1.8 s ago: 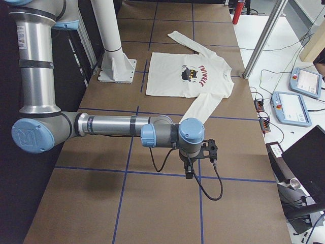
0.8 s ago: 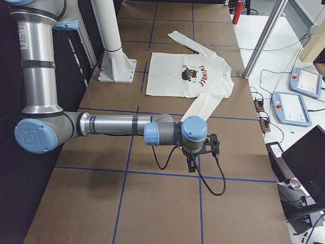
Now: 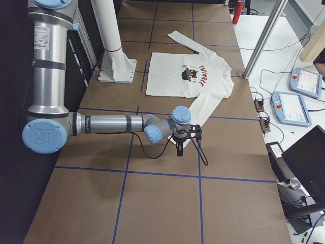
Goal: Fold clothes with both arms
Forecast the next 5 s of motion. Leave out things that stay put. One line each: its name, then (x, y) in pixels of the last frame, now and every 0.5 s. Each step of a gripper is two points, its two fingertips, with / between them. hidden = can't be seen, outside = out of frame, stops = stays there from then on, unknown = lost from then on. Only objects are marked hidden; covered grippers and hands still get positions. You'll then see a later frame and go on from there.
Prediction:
robot's right gripper: (179, 139)/(179, 154) (177, 137)/(178, 150) (174, 136)/(175, 149) (173, 137)/(174, 149) (173, 139)/(174, 146) (176, 138)/(176, 138) (184, 124)/(184, 124) (201, 91)/(201, 91) (208, 59)/(209, 59) (192, 49)/(192, 49) (188, 47)/(188, 47)

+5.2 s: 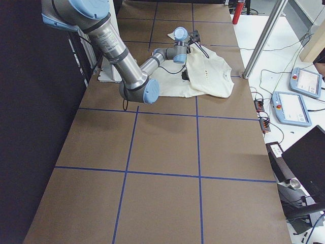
robot's left gripper: outside outside outside/(197, 3) (196, 11)/(195, 15) (182, 22)/(183, 26) (175, 28)/(178, 32) (173, 29)/(176, 33) (172, 31)/(175, 35) (173, 33)/(174, 34) (175, 34)/(175, 34) (191, 33)/(191, 33)
robot's right gripper: (188, 47)/(188, 48) (180, 45)/(182, 51) (184, 46)/(185, 56) (196, 54)/(196, 63) (207, 73)/(208, 82) (210, 88)/(212, 98) (209, 91)/(211, 103) (209, 91)/(211, 102) (209, 92)/(211, 103) (209, 93)/(211, 104) (205, 105)/(206, 118)

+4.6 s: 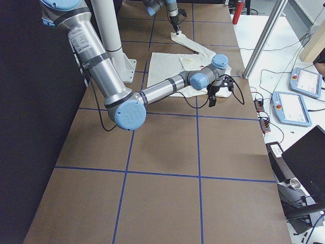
robot's left gripper: (178, 35)/(178, 35) (197, 33)/(197, 33) (209, 41)/(209, 41) (200, 64)/(200, 64) (191, 81)/(192, 82) (193, 75)/(194, 79) (196, 64)/(196, 69) (191, 46)/(188, 52) (189, 41)/(186, 46) stops
robot's right gripper: (208, 95)/(210, 106) (203, 111)/(204, 123) (201, 121)/(201, 134) (201, 121)/(202, 135) (201, 121)/(202, 135) (201, 117)/(201, 130) (189, 103)/(187, 115) (171, 90)/(168, 100) (154, 85)/(150, 95) (149, 88)/(146, 97) (149, 89)/(146, 98)

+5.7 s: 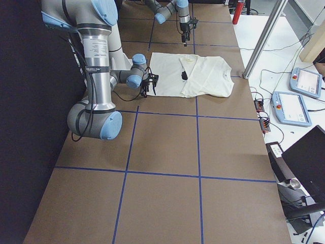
cream long-sleeved shirt: (189, 75) (189, 75) (189, 75) (189, 75) (189, 75) (189, 75) (189, 75) (189, 75) (186, 74) (182, 74) (179, 74)
robot's left gripper: (189, 41)/(186, 47) (189, 41)/(186, 47) (189, 41)/(186, 47) (184, 43)/(182, 48) (163, 47)/(163, 52) (155, 51)/(156, 56) (154, 52)/(155, 56) (154, 53)/(154, 56) (153, 53)/(153, 54) (151, 51)/(151, 51) (143, 46)/(143, 46)
robot's right gripper: (148, 91)/(146, 97) (148, 93)/(146, 97) (147, 94)/(147, 95) (149, 89)/(149, 89) (149, 87)/(149, 87) (150, 87)/(149, 87) (150, 86)/(150, 86) (150, 86)/(150, 86) (150, 86)/(150, 86) (148, 84)/(148, 84) (133, 83)/(133, 83)

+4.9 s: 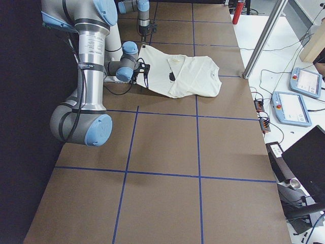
cream long-sleeved shirt: (179, 74) (181, 75) (182, 76) (188, 75) (192, 74) stops
robot's left gripper: (145, 48)/(145, 48) (138, 44)/(138, 44) (157, 41)/(157, 41) (186, 42)/(186, 42) (199, 48)/(199, 48) (202, 49)/(202, 49) (202, 50)/(202, 50) (202, 48)/(202, 52) (201, 45)/(201, 50) stops
robot's right gripper: (136, 83)/(136, 84) (132, 80)/(132, 80) (159, 76)/(159, 76) (196, 81)/(196, 82) (209, 86)/(209, 86) (210, 90)/(210, 90) (209, 89)/(209, 89) (210, 85)/(207, 92) (196, 81)/(193, 91) (180, 88)/(178, 97) (178, 93)/(175, 100)

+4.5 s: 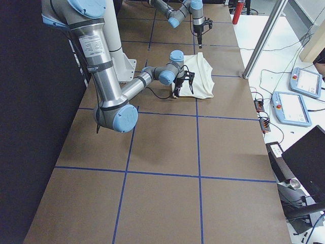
cream long-sleeved shirt: (192, 76) (192, 76) (191, 76) (179, 82) (169, 86) (165, 87) (162, 88) (162, 88) (162, 88) (165, 87) (173, 81)
robot's left gripper: (201, 43)/(201, 48) (200, 43)/(200, 49) (200, 43)/(200, 49) (200, 43)/(200, 49) (200, 43)/(200, 48) (193, 48)/(193, 53) (174, 57)/(176, 61) (167, 62)/(169, 65) (167, 64)/(167, 64) (170, 63)/(170, 63) (186, 59)/(186, 59)
robot's right gripper: (180, 88)/(178, 97) (177, 93)/(175, 100) (175, 97)/(175, 98) (160, 97)/(160, 97) (133, 92)/(133, 92) (135, 81)/(133, 88) (154, 67)/(151, 78) (156, 64)/(153, 75) stops

